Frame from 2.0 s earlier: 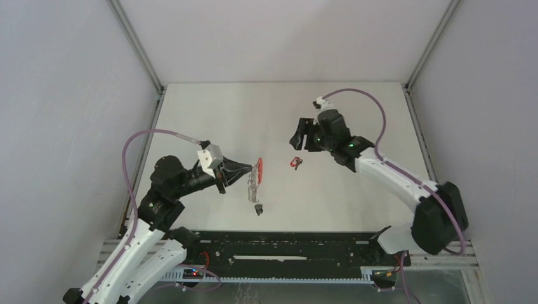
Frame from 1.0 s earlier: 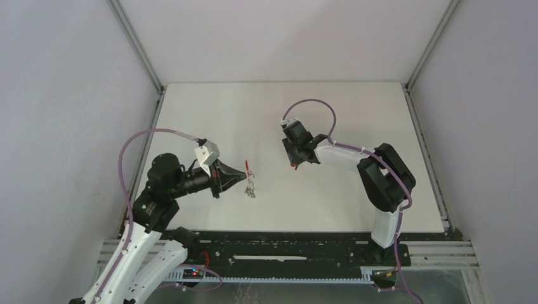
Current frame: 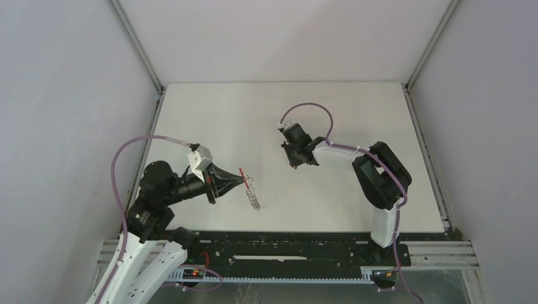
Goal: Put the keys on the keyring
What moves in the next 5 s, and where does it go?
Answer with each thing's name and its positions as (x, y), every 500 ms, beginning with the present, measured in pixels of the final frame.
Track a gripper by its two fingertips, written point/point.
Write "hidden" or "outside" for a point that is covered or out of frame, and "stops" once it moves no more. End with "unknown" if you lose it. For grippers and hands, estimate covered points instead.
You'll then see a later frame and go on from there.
key with red tag: (296, 163) hidden hidden (293, 161) (295, 160) (294, 159) (292, 161) (282, 173) (267, 190) (253, 181) (252, 184)
robot's right gripper: (294, 160)/(294, 160) (287, 164)/(287, 164) (295, 163)/(305, 158) (294, 159)/(303, 155) (295, 155)/(301, 152) (297, 154)/(299, 153) (295, 157)/(295, 157) (287, 164)/(287, 164) (267, 188)/(267, 188) (252, 176)/(252, 176) (249, 178)/(249, 178)

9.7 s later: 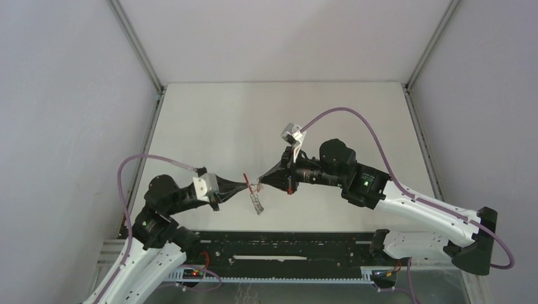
red-handled metal keyring holder: (254, 195) (255, 204) (257, 207) (259, 211) (256, 208) (254, 199) (263, 194) (265, 193) (264, 193) stops
key with red tag: (259, 185) (262, 194) (266, 196) (269, 198) (281, 186) (289, 189) hidden (292, 179) hidden hidden hidden
robot's left gripper: (248, 185)/(248, 185) (249, 190)/(249, 190) (250, 191)/(250, 191) (251, 193)/(251, 193) (251, 194)/(251, 194) (248, 185)/(248, 185) (246, 180)/(246, 180) (241, 170)/(247, 191) stops
robot's right gripper: (260, 179)/(260, 179) (264, 189)/(264, 189) (265, 191)/(265, 191) (269, 193)/(269, 193) (282, 180)/(282, 180) (290, 188)/(290, 188) (279, 175)/(290, 168) (283, 196)/(295, 193) (283, 198)/(295, 197) (280, 194)/(285, 193) (275, 191)/(282, 189)

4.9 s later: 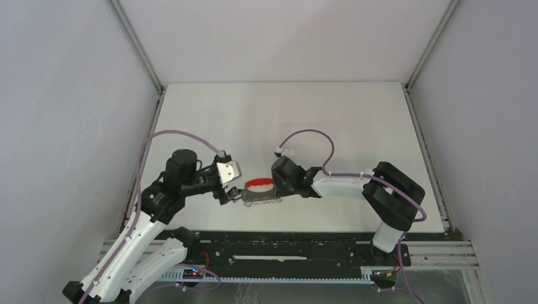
red-handled metal keyring holder: (261, 191) (261, 191) (253, 187) (259, 194) (254, 216) (251, 215) (251, 216) (251, 215) (251, 214) (250, 212) (247, 210)
robot's left gripper: (239, 168)/(246, 189) (238, 168)/(245, 190) (238, 169)/(246, 194) (244, 168)/(250, 190) (246, 187)/(246, 202) (247, 196)/(246, 208) (249, 196)/(248, 202) (249, 198)/(248, 204) (248, 197)/(248, 207) (248, 200)/(248, 200) (246, 199)/(246, 199)
robot's right gripper: (275, 191)/(283, 189) (281, 187)/(281, 187) (273, 178)/(273, 178) (258, 184)/(258, 184) (255, 202)/(255, 202) (252, 199)/(252, 199) (250, 201)/(250, 201) (249, 200)/(249, 200) (249, 199)/(249, 199) (249, 200)/(249, 200) (254, 207)/(254, 191)

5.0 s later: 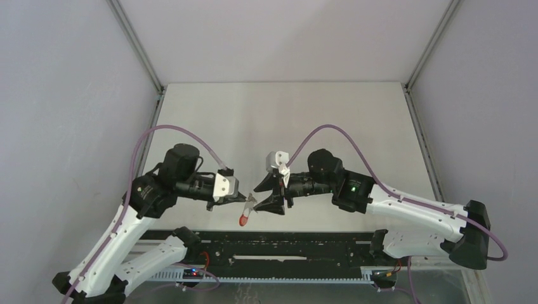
red-handled metal keyring holder: (247, 210) (249, 208) (248, 212) (251, 208) (254, 205) (259, 204) (258, 207) (248, 209) (249, 208) (251, 209) (254, 211)
robot's left gripper: (246, 199)/(246, 199) (244, 196)/(244, 196) (244, 194)/(244, 194) (244, 192)/(244, 192) (243, 186)/(243, 197) (248, 190)/(249, 197) (252, 188)/(252, 193) (250, 195)/(250, 195) (249, 192)/(249, 192) (250, 198)/(250, 198) (249, 197)/(249, 197)
robot's right gripper: (254, 207)/(254, 190) (252, 203)/(252, 192) (246, 195)/(247, 190) (245, 192)/(245, 192) (253, 191)/(253, 191) (254, 186)/(254, 186) (253, 187)/(253, 187) (251, 189)/(251, 189) (252, 196)/(251, 185) (254, 191)/(253, 179) (253, 197)/(252, 191)

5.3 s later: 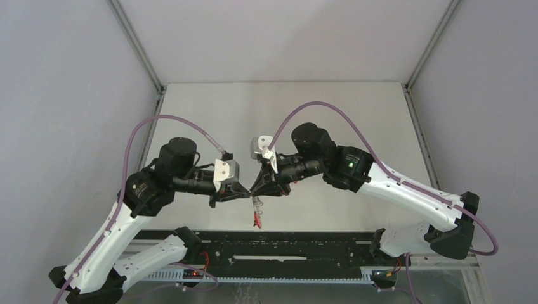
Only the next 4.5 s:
red-handled metal keyring holder: (256, 212) (256, 210) (257, 210) (254, 214) (257, 215) (259, 214) (252, 211) (245, 211) stops
robot's left gripper: (250, 195)/(250, 195) (249, 196)/(249, 196) (249, 196)/(249, 196) (250, 194)/(250, 204) (253, 195)/(253, 202) (252, 200)/(252, 200) (249, 196)/(249, 196) (244, 198)/(244, 198) (239, 195)/(239, 195) (240, 194)/(240, 194)
robot's right gripper: (251, 193)/(251, 192) (248, 194)/(248, 194) (248, 193)/(248, 193) (253, 197)/(253, 197) (249, 194)/(249, 194) (248, 196)/(248, 196) (258, 199)/(257, 188) (269, 193)/(270, 174) (270, 187)/(278, 163) (279, 173)/(295, 167)

